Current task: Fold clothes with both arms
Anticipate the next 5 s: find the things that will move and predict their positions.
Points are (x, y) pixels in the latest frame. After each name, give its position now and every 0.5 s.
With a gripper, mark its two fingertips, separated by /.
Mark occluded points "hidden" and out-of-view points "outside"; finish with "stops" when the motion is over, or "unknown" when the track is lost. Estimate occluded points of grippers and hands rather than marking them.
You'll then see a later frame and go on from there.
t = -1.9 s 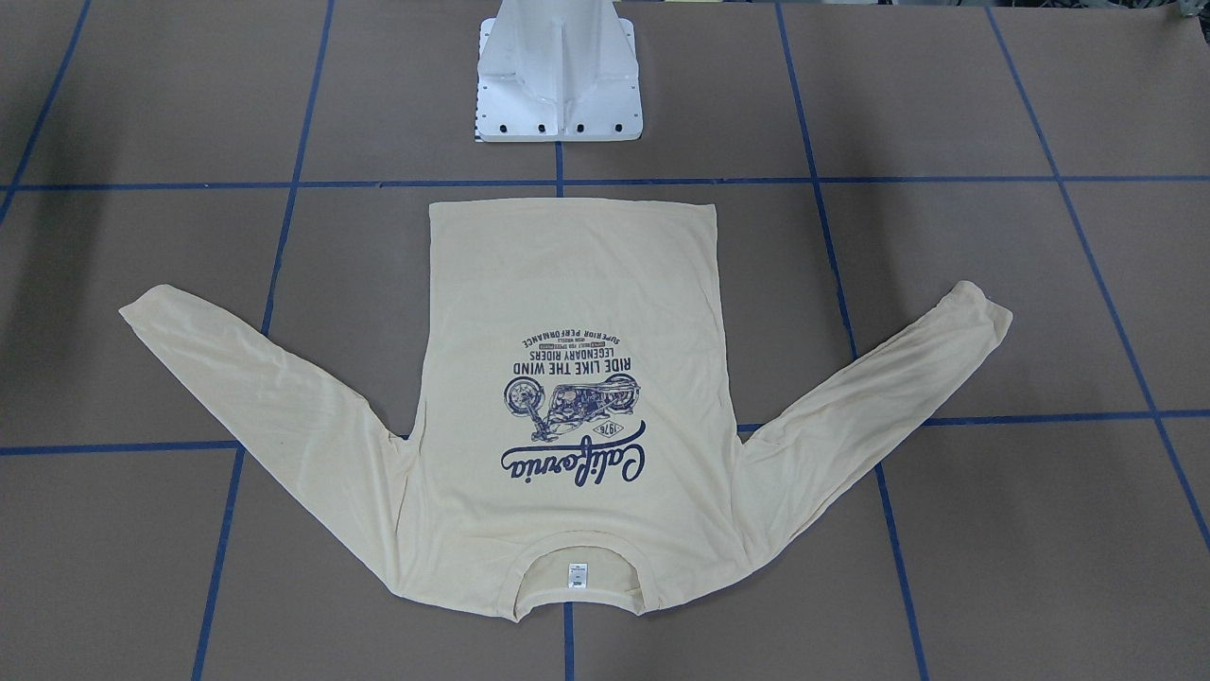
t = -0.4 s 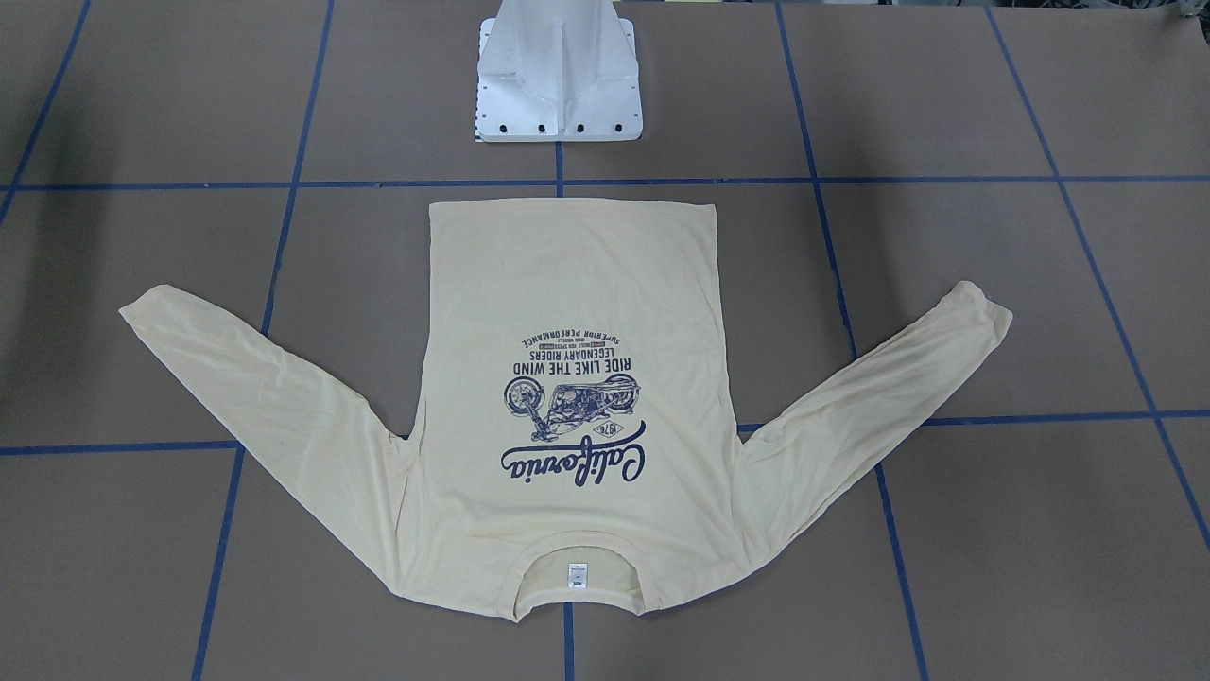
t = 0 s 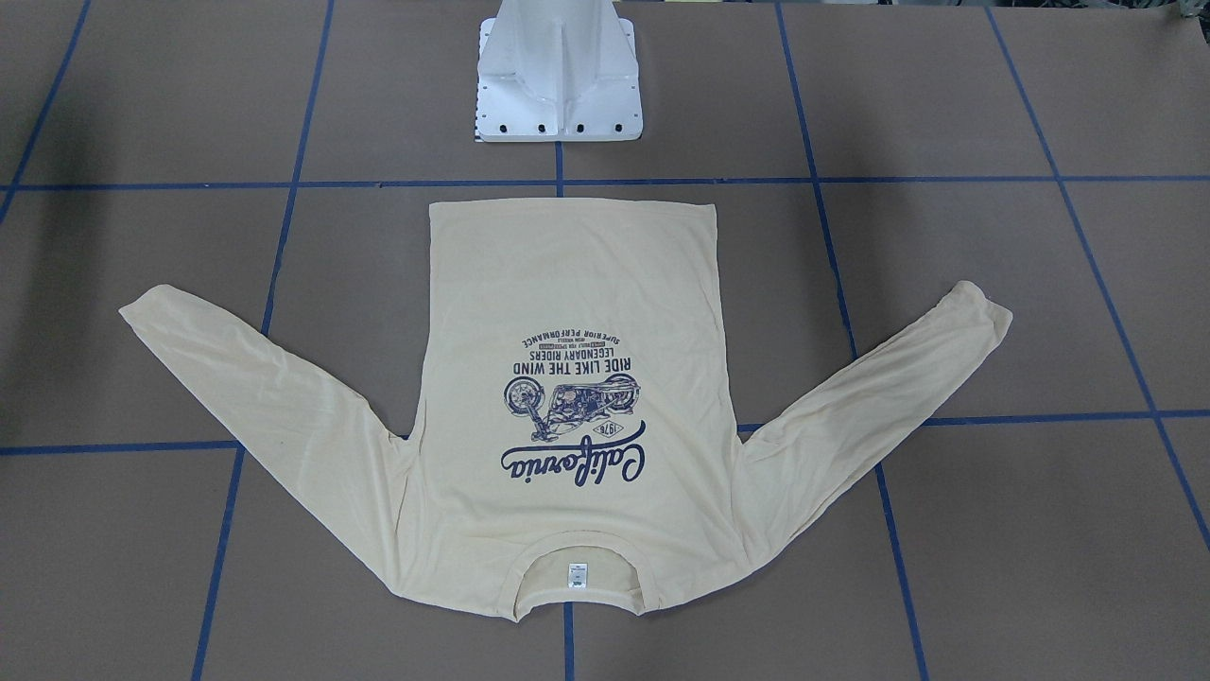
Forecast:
robot's right gripper: outside outside outside (5, 265)/outside (121, 271)/(47, 280) (138, 300)/(80, 308) (140, 307)/(101, 312) (147, 312)/(115, 317) (139, 323)/(132, 324) (133, 320)/(133, 320) (145, 328)/(144, 328)

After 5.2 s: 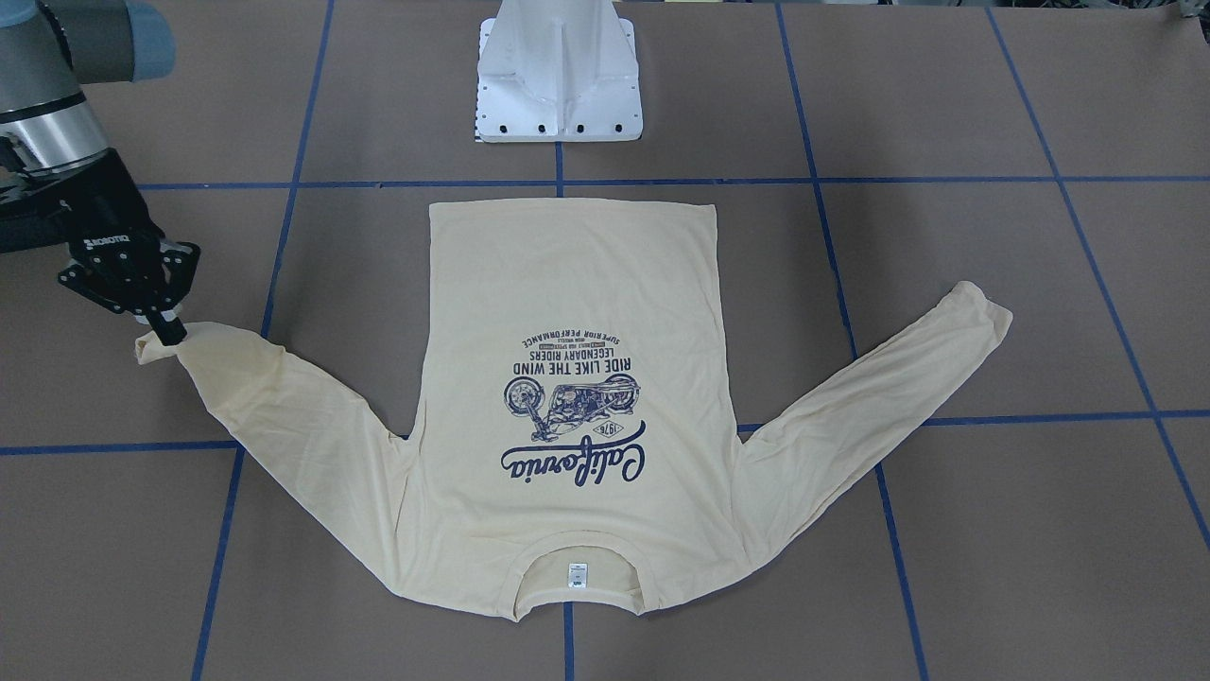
cream long-sleeved shirt: (573, 422) (591, 423) (606, 424) stops
robot's left gripper: outside outside outside outside outside outside outside/(1207, 245) (1154, 288)/(1079, 256) (1098, 300)/(1029, 279) (1046, 306)/(989, 293) (1002, 304)/(957, 296)
robot's right gripper: (181, 343)/(180, 343) (373, 376)/(372, 376) (598, 444)/(597, 444) (709, 423)/(708, 422) (789, 395)/(767, 388) (870, 359)/(776, 336) (695, 347)/(604, 331) (413, 287)/(321, 291) (171, 285)/(78, 302) (14, 268)/outside (4, 267)/outside

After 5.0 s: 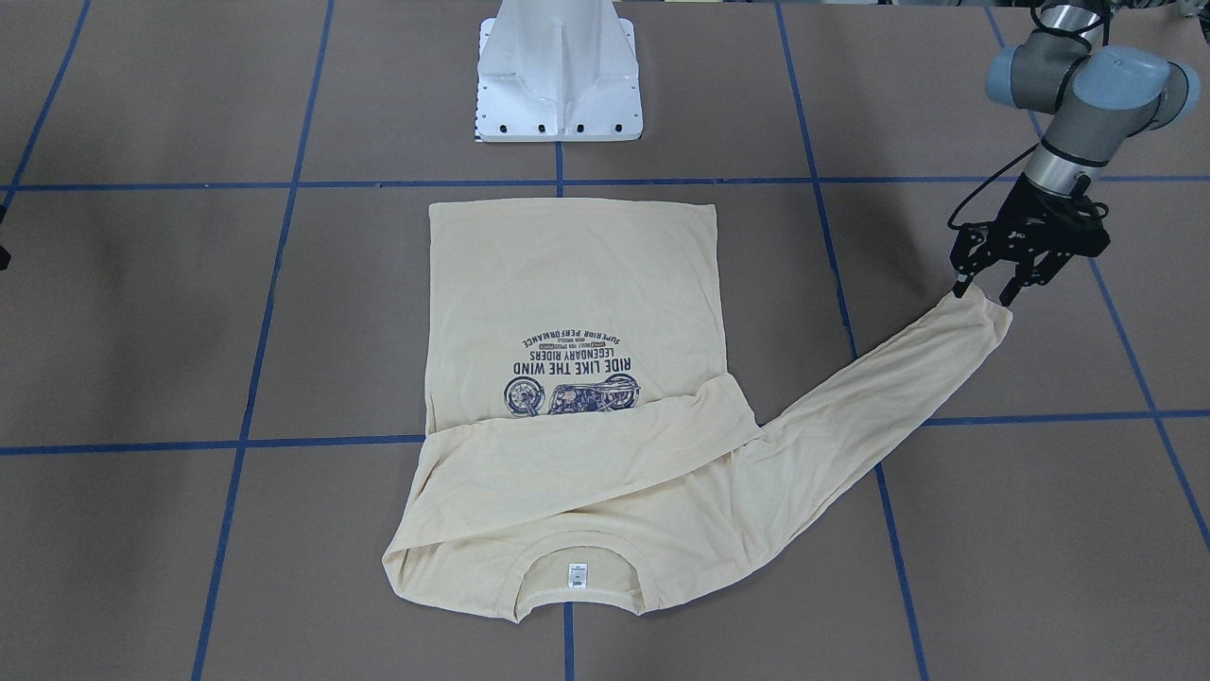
cream long-sleeved shirt: (614, 422) (614, 422) (614, 422) (614, 422) (606, 422) (597, 422) (589, 422) stops
robot's left gripper: (1001, 304)/(956, 296) (974, 300)/(944, 294) (978, 299)/(953, 294) (960, 294)/(960, 294) (892, 293)/(891, 292) (729, 325)/(728, 325) (552, 425)/(551, 424) (471, 487)/(455, 489) (472, 453)/(382, 453) (609, 374)/(530, 352) (767, 287)/(697, 263)
robot's right gripper: (4, 267)/outside (4, 267)/outside (5, 268)/outside (5, 268)/outside (6, 270)/outside (7, 271)/outside (6, 273)/outside (6, 276)/outside (16, 283)/outside (144, 279)/(58, 295) (328, 229)/(256, 238)

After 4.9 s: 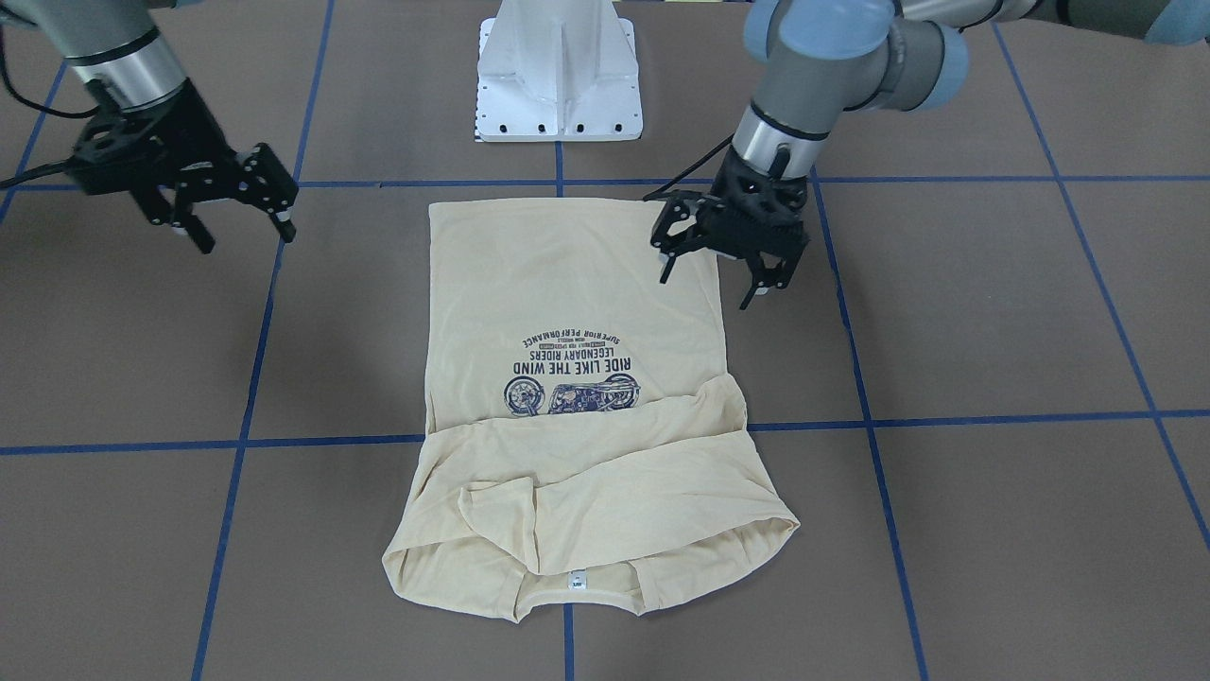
robot's left gripper: (736, 306)/(665, 282) (794, 245)/(734, 225) (764, 213)/(710, 199) (728, 207)/(707, 203) (719, 211)/(697, 208) (721, 215)/(699, 212) (721, 217)/(702, 215) (715, 216)/(705, 214) stops
robot's right gripper: (292, 240)/(217, 250) (384, 209)/(317, 214) (394, 205)/(329, 209) (395, 207)/(330, 211) (397, 208)/(332, 212) (397, 210)/(332, 214) (397, 211)/(332, 215) (397, 211)/(332, 215) (411, 213)/(347, 217) (459, 225)/(400, 227) (455, 224)/(418, 225)

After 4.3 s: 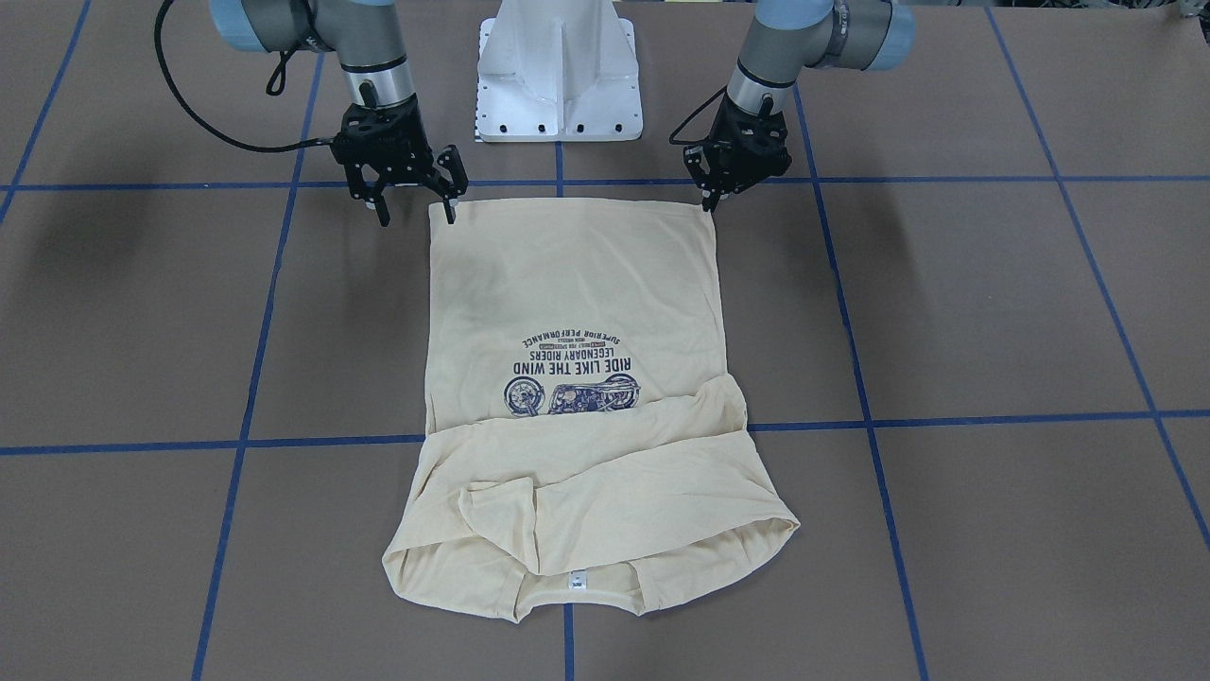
cream long-sleeved shirt: (582, 422) (582, 422) (582, 422) (582, 421) (579, 370) (576, 320) (573, 269) (569, 235) (576, 271) (583, 311) (588, 342)
robot's left gripper: (707, 210)/(706, 210) (708, 211)/(707, 211) (708, 211)/(707, 211) (707, 211)/(707, 211) (706, 210)/(706, 210) (696, 177)/(696, 176) (703, 33)/(702, 33) (705, 10)/(704, 10) (694, 109)/(693, 109) (738, 225)/(737, 225) (754, 307)/(753, 307)
robot's right gripper: (451, 223)/(390, 225) (460, 225)/(412, 226) (450, 221)/(425, 222) (449, 219)/(427, 219) (440, 217)/(439, 217) (434, 179)/(433, 179) (404, 69)/(403, 69) (394, 37)/(393, 37) (438, 157)/(437, 157) (418, 265)/(417, 265) (420, 327)/(419, 327)

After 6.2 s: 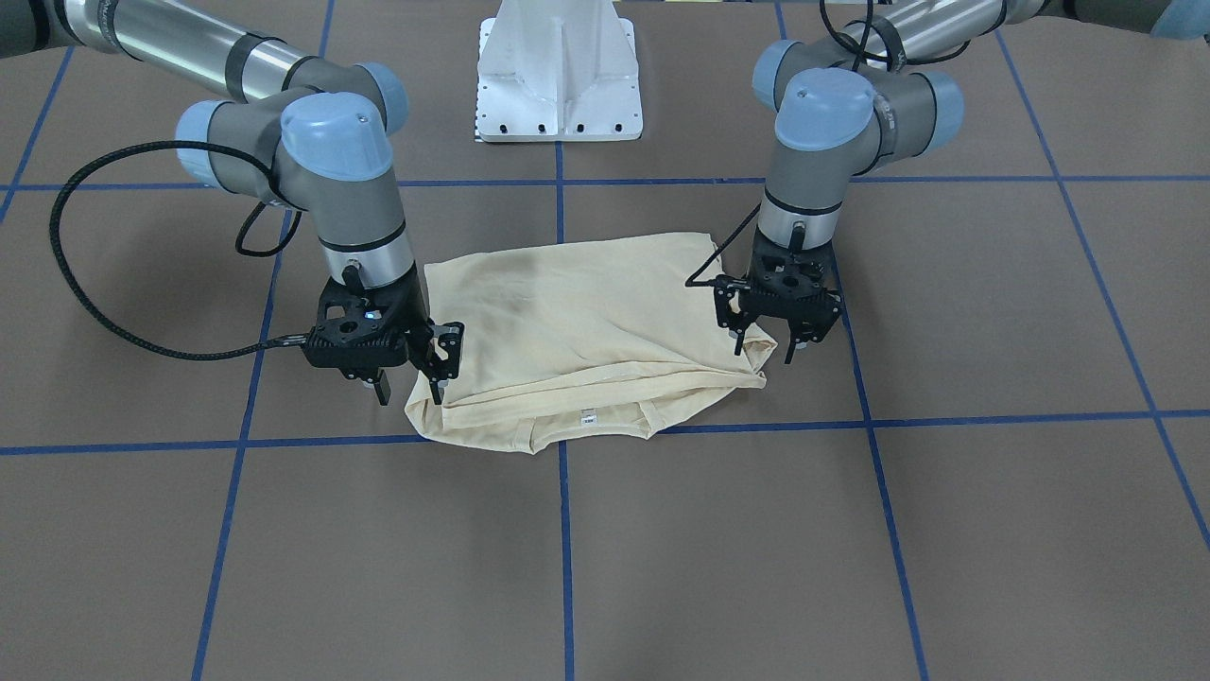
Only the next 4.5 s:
cream long-sleeved shirt: (588, 340) (588, 340) (588, 340) (588, 340) (588, 340) (606, 351) (625, 363) (651, 391) (683, 437) (715, 483)
robot's left gripper: (784, 359)/(742, 352) (793, 283)/(727, 268) (748, 246)/(691, 237) (733, 246)/(684, 240) (711, 247)/(681, 241) (695, 244)/(693, 243) (747, 294)/(745, 294) (809, 439)/(807, 438) (863, 589)/(859, 588) (909, 577)/(848, 551)
robot's right gripper: (436, 400)/(390, 401) (396, 367)/(321, 380) (372, 362)/(299, 377) (372, 363)/(298, 378) (372, 363)/(298, 378) (371, 363)/(297, 378) (373, 363)/(299, 378) (378, 361)/(304, 376) (384, 359)/(311, 374) (453, 363)/(381, 376)

